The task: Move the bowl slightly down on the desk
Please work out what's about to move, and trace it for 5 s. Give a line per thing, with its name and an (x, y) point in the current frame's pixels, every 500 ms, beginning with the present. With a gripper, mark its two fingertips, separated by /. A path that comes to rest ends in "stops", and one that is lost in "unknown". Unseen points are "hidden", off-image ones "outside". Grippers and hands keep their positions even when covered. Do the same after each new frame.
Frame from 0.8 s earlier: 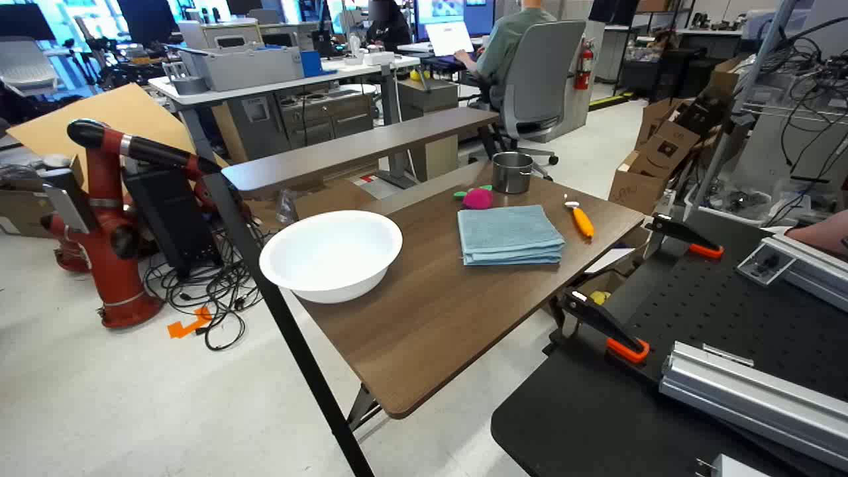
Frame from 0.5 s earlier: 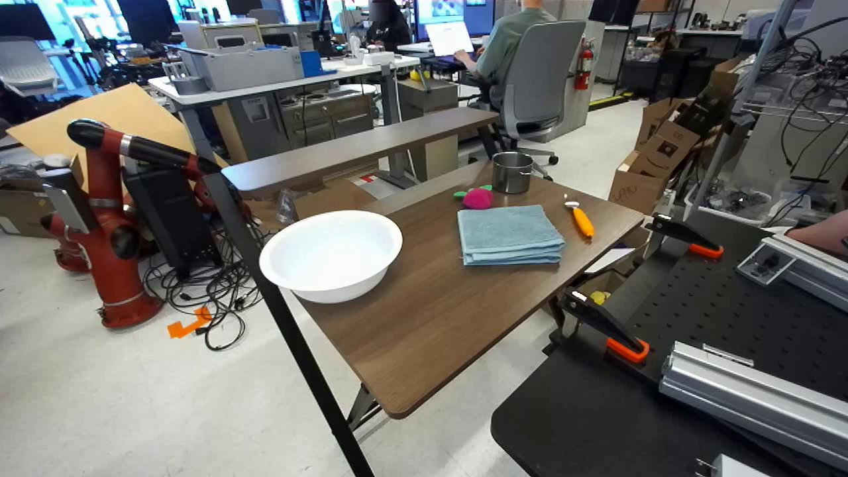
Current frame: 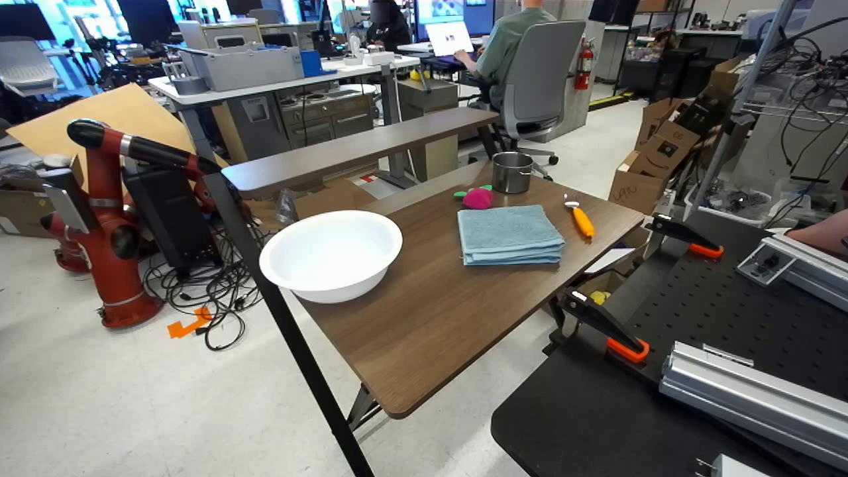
gripper: (621, 23)/(601, 21) (621, 24)/(601, 22) (540, 56)/(516, 54) (470, 110)/(441, 100) (452, 153)/(424, 142) (434, 175)/(403, 166) (414, 203)/(378, 198) (409, 236)/(370, 236) (402, 244)/(374, 246) (389, 245)/(383, 245) (387, 233)/(383, 233)

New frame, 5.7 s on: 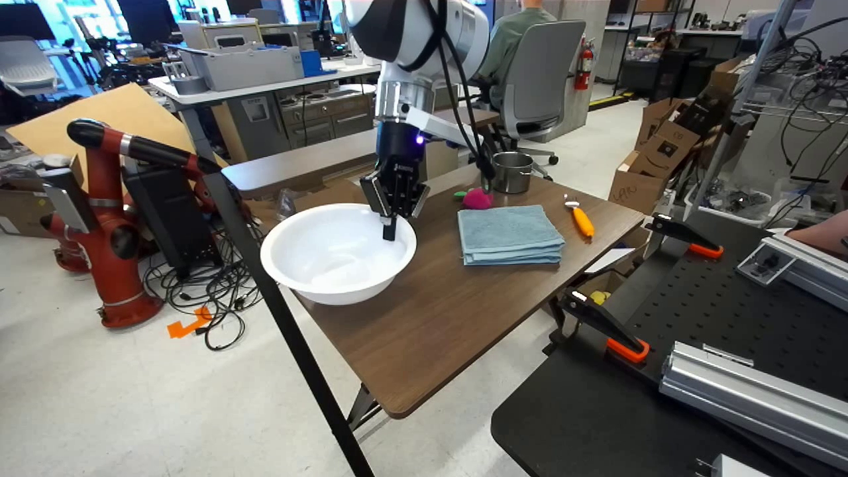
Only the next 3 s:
white bowl: (338, 253) (389, 264) (435, 274) (452, 274) (466, 274) stops
gripper: (395, 241)/(391, 241) (429, 244)/(426, 245) (482, 255)/(479, 256) (499, 256)/(497, 257) (505, 256)/(503, 257) (513, 257)/(502, 260) (518, 248)/(495, 254)

